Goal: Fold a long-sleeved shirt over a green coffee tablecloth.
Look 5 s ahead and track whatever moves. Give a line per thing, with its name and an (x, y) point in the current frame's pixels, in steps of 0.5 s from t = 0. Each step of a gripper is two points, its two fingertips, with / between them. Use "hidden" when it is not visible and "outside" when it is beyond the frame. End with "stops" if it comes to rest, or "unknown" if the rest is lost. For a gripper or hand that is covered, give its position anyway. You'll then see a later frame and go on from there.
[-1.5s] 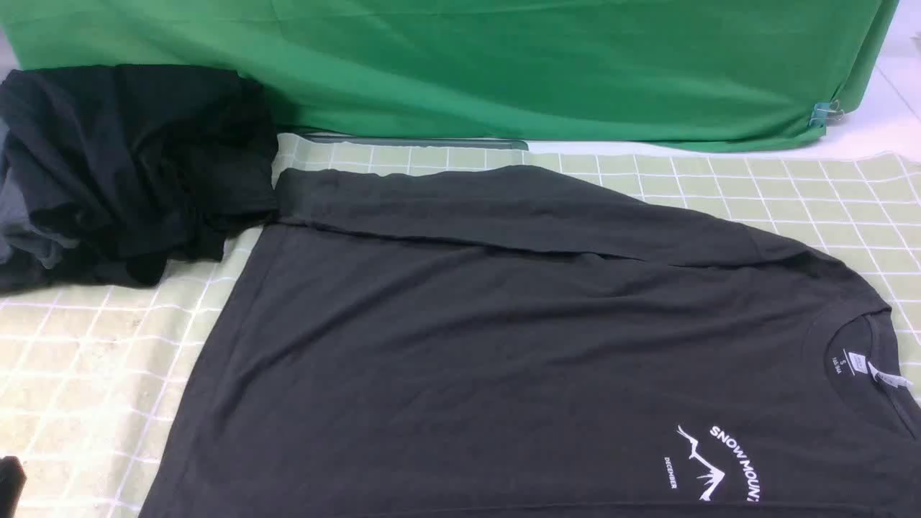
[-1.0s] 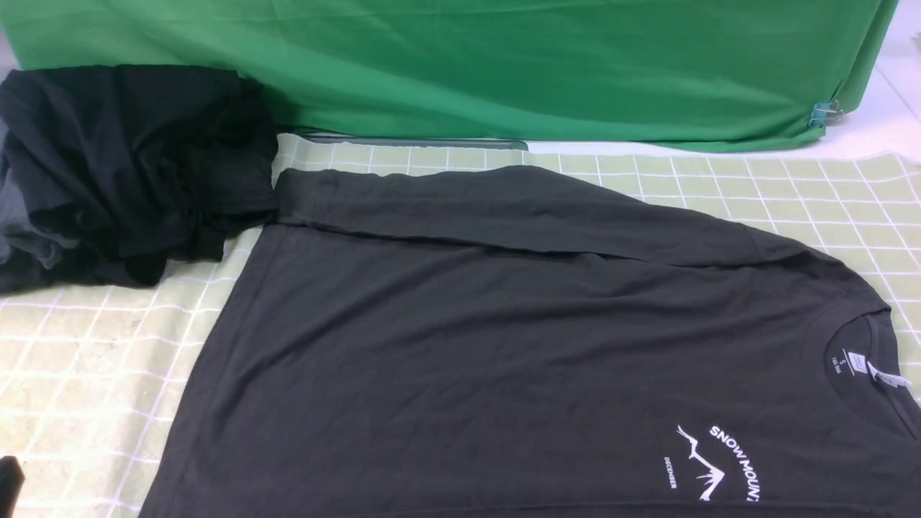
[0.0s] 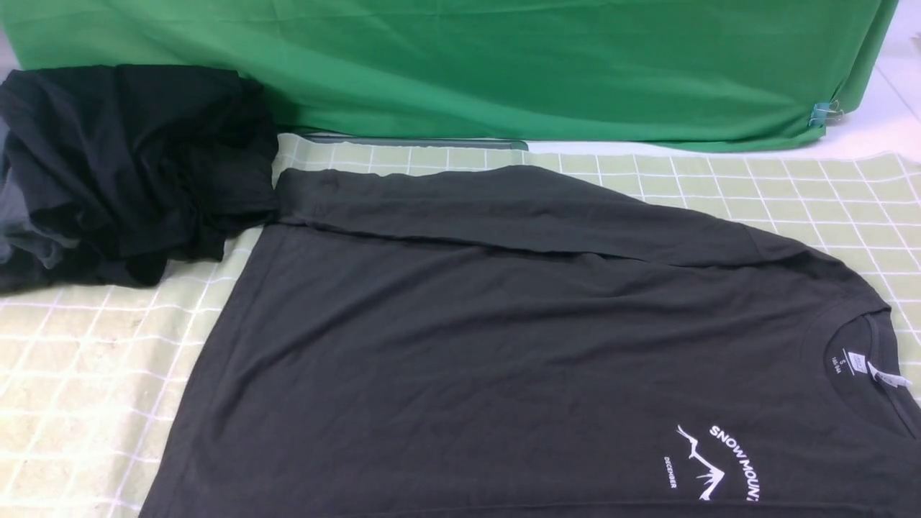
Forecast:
robot's left gripper: outside (170, 517)/(170, 517) (160, 517)/outside outside outside (239, 213)/(242, 213) (261, 249)/(263, 249) (260, 248)/(263, 248) (257, 260)/(259, 260) (253, 273)/(256, 273) (237, 270)/(255, 272)
robot's right gripper: outside outside (876, 425)/(878, 425) (874, 411)/(876, 411) (874, 411)/(876, 410) (867, 428)/(869, 428) outside outside/(646, 516) outside outside outside

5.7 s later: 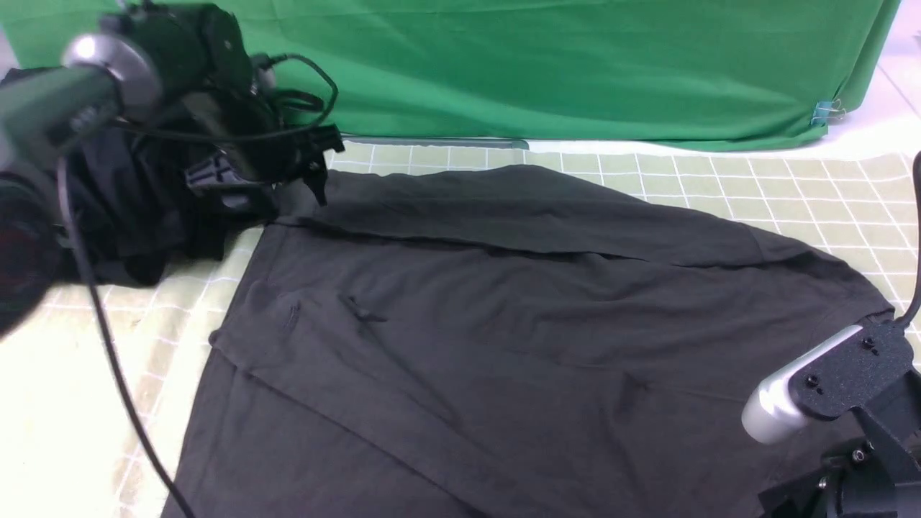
dark gray long-sleeved shirt: (521, 368) (521, 368) (521, 367) (519, 372) (517, 378) (513, 380) (512, 382) (510, 382) (508, 383) (504, 385) (500, 386)
robot's left gripper: (277, 209)/(320, 195) (293, 225)/(327, 213) (335, 185)/(337, 184) (293, 208)/(296, 208) (235, 344)/(238, 344) (221, 372)/(224, 371) (219, 426)/(230, 426) (195, 422)/(263, 415) outside outside outside
robot's right gripper: outside/(769, 514) outside/(769, 514) outside/(770, 504) (725, 503)/(769, 473) (722, 496)/(766, 467) (719, 492)/(764, 463) (717, 490)/(762, 461) (717, 490)/(762, 461) (717, 489)/(762, 461) (758, 491)/(802, 454) outside

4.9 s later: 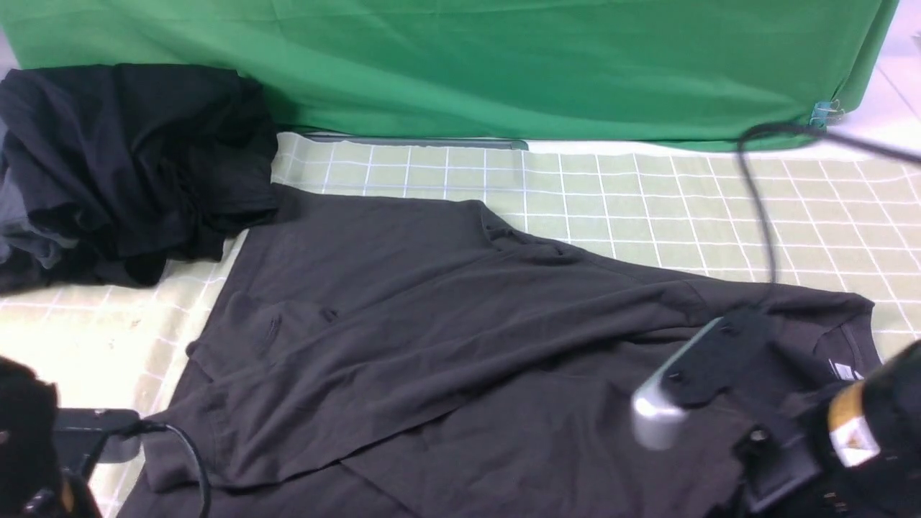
dark gray long-sleeved shirt: (501, 386) (498, 389) (495, 384) (494, 345) (488, 303) (495, 303) stops
robot's left gripper: outside outside outside (147, 252)/(150, 252) (215, 165)/(218, 165) (225, 180)/(240, 181) (218, 94)/(247, 96) (249, 292)/(249, 292) (227, 337)/(227, 337) stops
robot's right gripper: outside outside outside (678, 320)/(681, 317) (600, 237)/(603, 235) (560, 234)/(589, 217) (707, 149)/(722, 141) (823, 288)/(858, 281) (776, 322)/(814, 315) (812, 284)/(813, 284) (800, 279)/(821, 274)

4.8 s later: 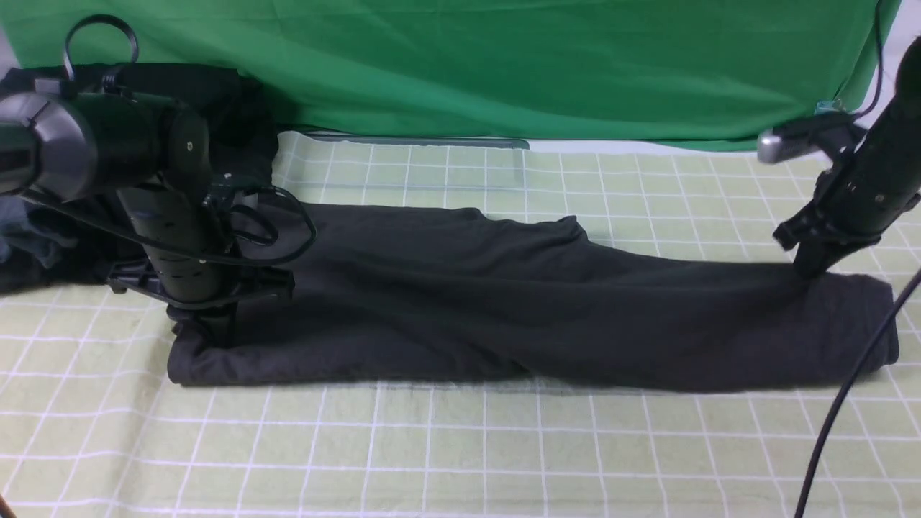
robot's left gripper: (226, 337)/(226, 337) (190, 234)/(190, 234) (222, 191)/(241, 189) (232, 215)/(263, 213) (235, 168)/(237, 168) (237, 163)/(239, 163) (221, 156)/(223, 156) (187, 157)/(233, 159) (221, 165)/(227, 166) (244, 344)/(244, 344) (245, 359)/(245, 359)
robot's right gripper: (803, 270)/(806, 269) (818, 184)/(857, 179) (620, 160)/(650, 152) (560, 196)/(600, 184) (562, 200)/(602, 188) (548, 236)/(569, 231) (555, 185)/(557, 185) (561, 162)/(583, 155) (839, 141)/(850, 139) (871, 351)/outside (874, 358)/(880, 360)

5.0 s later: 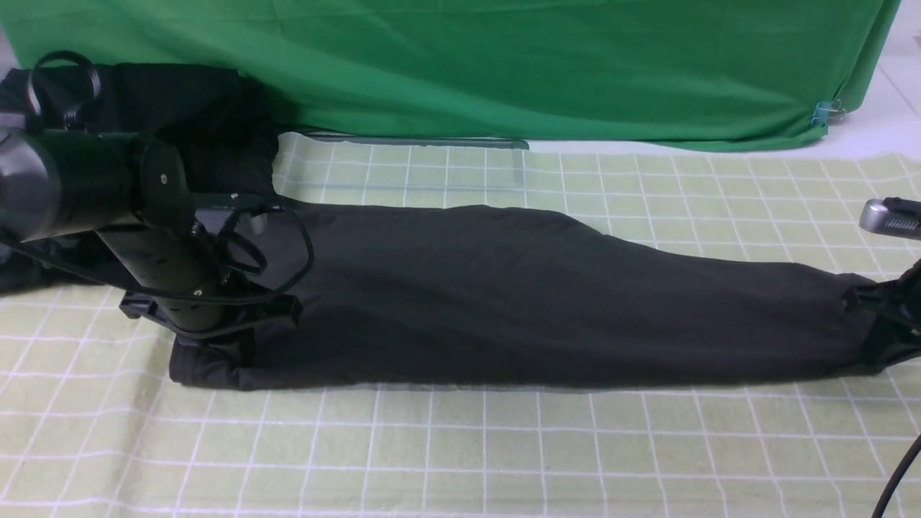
dark gray long-sleeved shirt: (492, 301) (494, 305) (495, 305) (544, 309) (582, 308) (532, 298) (480, 306) (471, 307) stops
robot's left gripper: (245, 359)/(245, 359) (241, 357)/(241, 357) (234, 311)/(235, 311) (236, 317)/(237, 317) (219, 272)/(219, 272) (203, 271)/(204, 271) (203, 273)/(203, 273) (203, 274)/(203, 274) (273, 239)/(280, 238) (332, 280)/(372, 276) (354, 282)/(356, 281)
robot's right gripper: (874, 358)/(880, 360) (891, 363)/outside (848, 305)/(911, 320) (846, 334)/(851, 335) outside (690, 135)/(692, 135) (382, 262)/(383, 262) (295, 281)/(350, 272) (604, 202)/(605, 201) (715, 270)/(715, 270) (707, 253)/(707, 253)

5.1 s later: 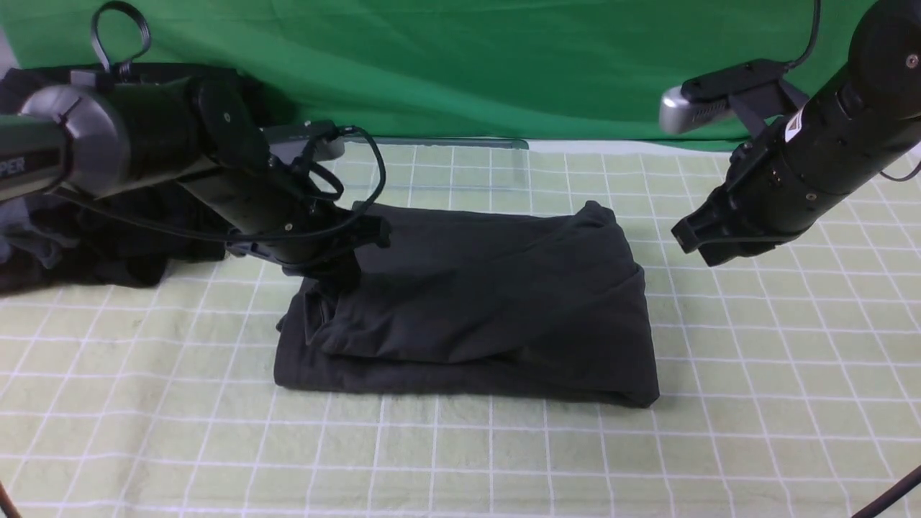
robot's left gripper: (354, 278)/(355, 278) (323, 243)/(324, 243) (308, 251)/(313, 251) (326, 194)/(353, 191) (456, 316)/(456, 316) (466, 357)/(466, 357) (468, 347)/(468, 347) (367, 241)/(367, 242) (312, 288)/(312, 288) (320, 288)/(338, 287) (329, 317)/(330, 317)
robot's right gripper: (707, 253)/(707, 253) (706, 251)/(706, 251) (696, 248)/(698, 248) (607, 228)/(642, 218) (575, 245)/(607, 234) (589, 214)/(593, 213) (587, 194)/(592, 192) (714, 116)/(730, 112) (848, 111)/(849, 111) (788, 201)/(788, 201) (785, 202)/(785, 202)

